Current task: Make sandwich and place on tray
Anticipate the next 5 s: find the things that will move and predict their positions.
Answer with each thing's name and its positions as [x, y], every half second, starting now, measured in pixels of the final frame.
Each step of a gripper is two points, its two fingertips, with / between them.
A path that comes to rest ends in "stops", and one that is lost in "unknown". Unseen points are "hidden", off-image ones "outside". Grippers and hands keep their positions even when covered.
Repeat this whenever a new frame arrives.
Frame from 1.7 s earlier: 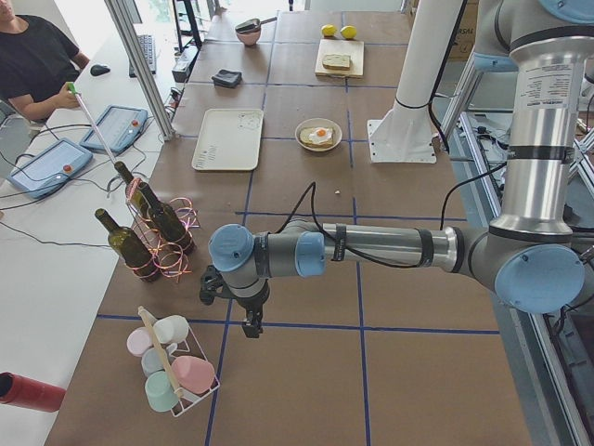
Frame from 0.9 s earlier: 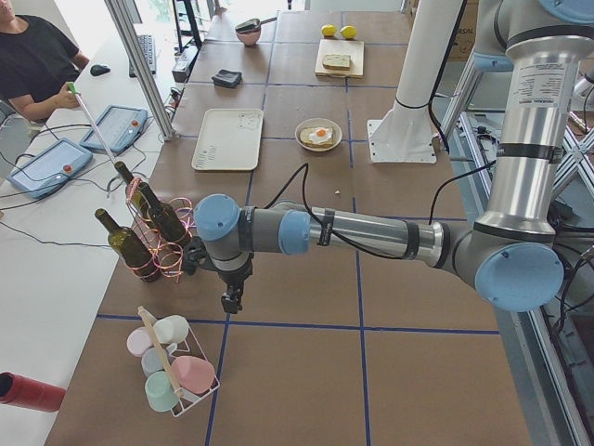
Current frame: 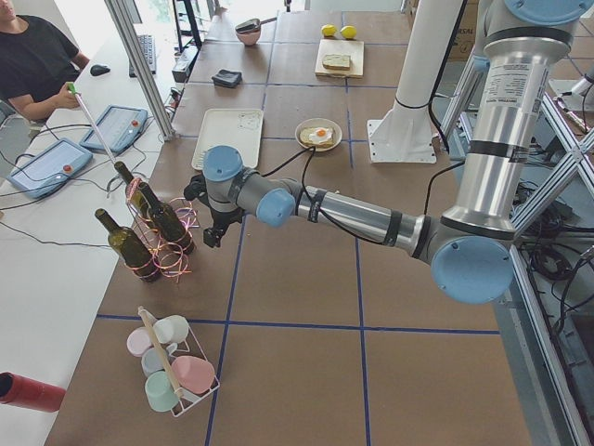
robot's left gripper: [218, 245]/[238, 224] [230, 219]/[247, 198] [250, 191]/[259, 169] [259, 179]/[266, 158] stops
robot's right gripper: [289, 16]/[287, 11] [295, 30]/[295, 24] [310, 44]/[310, 38] [328, 55]/[329, 48] [338, 58]/[338, 51] [338, 62]/[338, 56] stops

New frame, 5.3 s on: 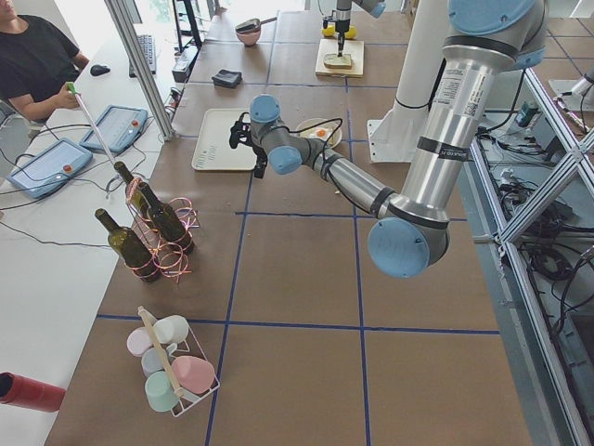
plain bread slice: [338, 61] [334, 60] [330, 59] [325, 60] [310, 79] [299, 97] [305, 109] [311, 121] [316, 129] stops
robot's left gripper: [261, 176]/[268, 154] [260, 176]/[266, 155] [260, 176]/[266, 155] [260, 177]/[266, 155] [260, 177]/[266, 155] [260, 178]/[266, 157] [260, 179]/[266, 157] [260, 179]/[266, 157] [260, 178]/[266, 156] [275, 165]/[279, 145] [299, 154]/[300, 137]
robot's right gripper: [340, 61]/[340, 60] [339, 61]/[339, 60] [336, 59]/[335, 58] [327, 52]/[327, 52] [306, 60]/[306, 61] [303, 92]/[303, 92] [317, 116]/[318, 116] [319, 123]/[319, 123] [314, 121]/[315, 117] [297, 99]/[301, 93] [288, 81]/[289, 71]

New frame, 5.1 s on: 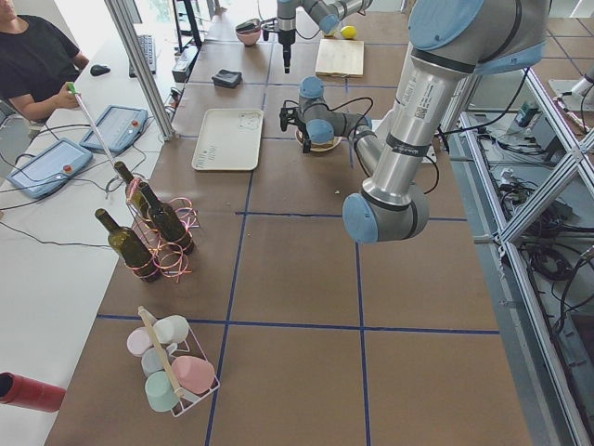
plain bread slice: [316, 132] [316, 132] [316, 132] [316, 132] hidden hidden hidden [227, 120] [224, 125] [220, 131] [219, 131]
round cream plate: [318, 135] [318, 135] [318, 135] [316, 133] [309, 127] [301, 121] [286, 117] [249, 120] [230, 128] [226, 134] [225, 134]
bread slice with fried egg: [317, 136] [317, 136] [317, 136] [316, 136] hidden hidden hidden [230, 125] [227, 131] [223, 137] [223, 137]
robot's left gripper: [306, 153]/[306, 137] [318, 153]/[318, 144] [320, 154]/[320, 147] [322, 154]/[322, 149] [322, 147]/[322, 146] [311, 133]/[311, 132] [289, 134]/[289, 133] [260, 133]/[260, 132] [244, 141]/[243, 140] [242, 144]/[241, 143] [252, 151]/[243, 133]
robot's right gripper: [288, 75]/[287, 65] [285, 61]/[284, 52] [285, 55]/[284, 46] [285, 50]/[284, 42] [284, 46]/[283, 38] [285, 41]/[283, 33] [290, 28]/[287, 19] [298, 20]/[295, 12] stops

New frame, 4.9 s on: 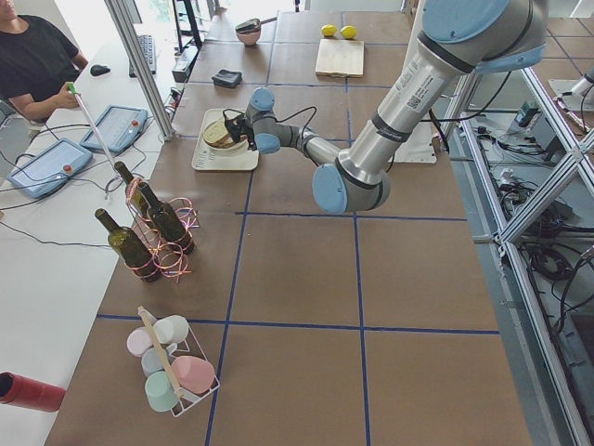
robot's left gripper: [249, 149]/[242, 136] [254, 153]/[250, 132] [243, 164]/[249, 146] [230, 183]/[243, 167] [225, 200]/[239, 183] [223, 247]/[240, 226] [245, 301]/[256, 271] [255, 316]/[264, 284] [258, 320]/[266, 287] stops

